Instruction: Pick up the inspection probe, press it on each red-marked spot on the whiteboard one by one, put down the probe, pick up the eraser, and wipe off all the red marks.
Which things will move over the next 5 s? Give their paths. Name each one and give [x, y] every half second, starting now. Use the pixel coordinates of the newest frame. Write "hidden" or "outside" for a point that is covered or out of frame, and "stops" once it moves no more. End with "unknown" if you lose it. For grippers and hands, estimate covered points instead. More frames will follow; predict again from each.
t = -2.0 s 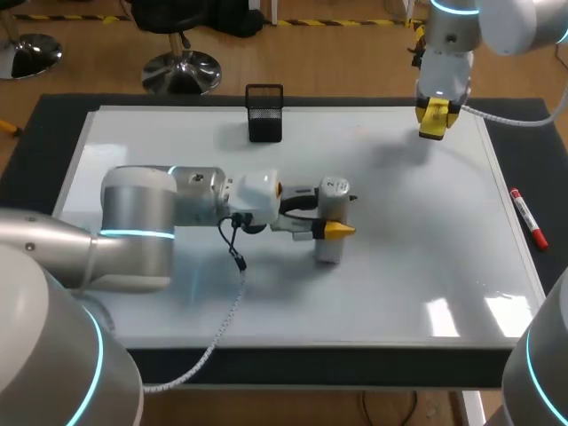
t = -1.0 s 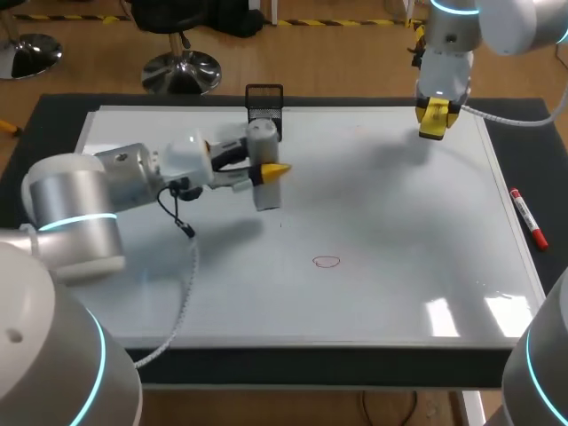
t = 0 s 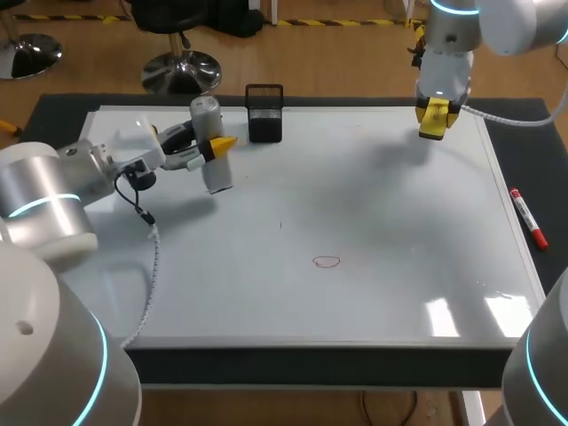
yellow eraser: [435, 118] [435, 118] [434, 118] [391, 123] [356, 156] [330, 181] [317, 193] [309, 204] [305, 222] [302, 250] [304, 264]
robot's right gripper: [437, 121] [437, 121] [435, 120] [391, 126] [355, 162] [322, 186] [310, 202] [310, 201] [305, 220] [302, 254] [305, 268]

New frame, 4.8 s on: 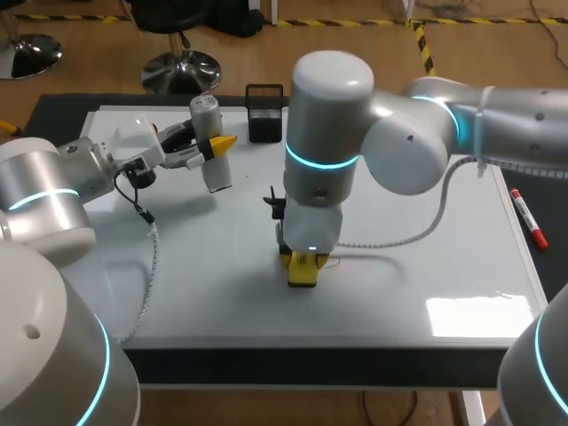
yellow eraser: [304, 262] [305, 268] [313, 269] [337, 273] [351, 275] [361, 254] [372, 218] [385, 185] [371, 166] [358, 146] [348, 134]
robot's right gripper: [303, 263] [306, 270] [314, 271] [337, 276] [354, 279] [357, 263] [371, 223] [384, 189] [379, 161] [358, 146] [347, 134]

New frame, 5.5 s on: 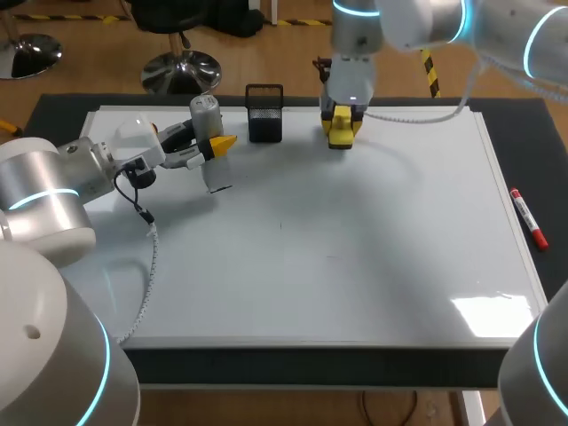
gray inspection probe: [211, 144] [211, 144] [211, 144] [211, 144] [211, 144] [211, 144] [211, 144] [211, 144] [211, 143] [217, 125] [231, 81]
robot's left gripper: [220, 127] [220, 127] [220, 127] [220, 127] [220, 127] [220, 127] [220, 127] [220, 127] [220, 127] [225, 113] [243, 63]
robot's right gripper: [341, 131] [340, 128] [340, 132] [344, 122] [369, 100] [408, 79] [451, 80] [461, 87] stops

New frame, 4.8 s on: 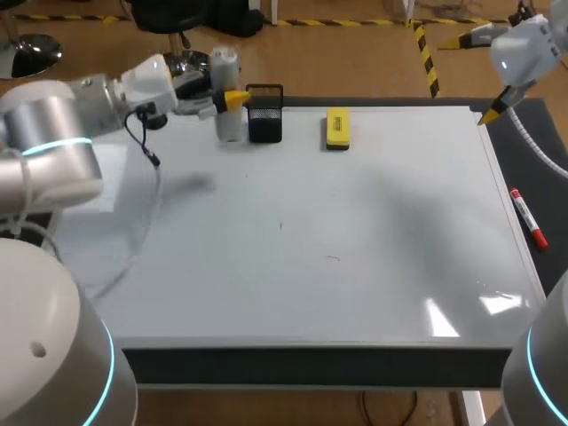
gray inspection probe: [226, 94] [242, 58] [257, 54] [261, 63] [265, 74] [266, 83] [267, 87] [267, 89] stops
robot's left gripper: [238, 79] [255, 44] [269, 41] [274, 50] [277, 61] [278, 70] [279, 74] [280, 77] [280, 77] [279, 74] [269, 67]

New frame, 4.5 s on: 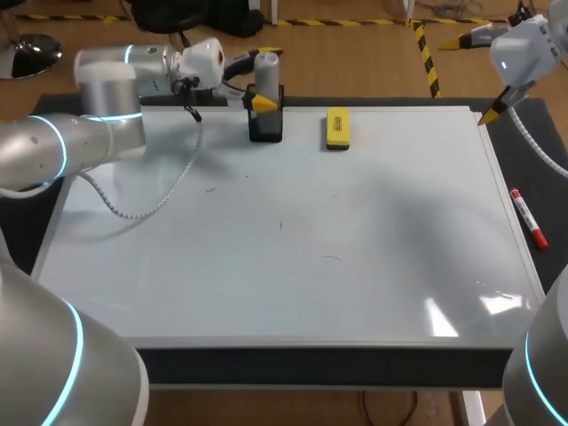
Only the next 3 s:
robot's left gripper: [279, 75] [271, 67] [251, 74] [238, 92] [228, 118] [226, 141] [228, 149]

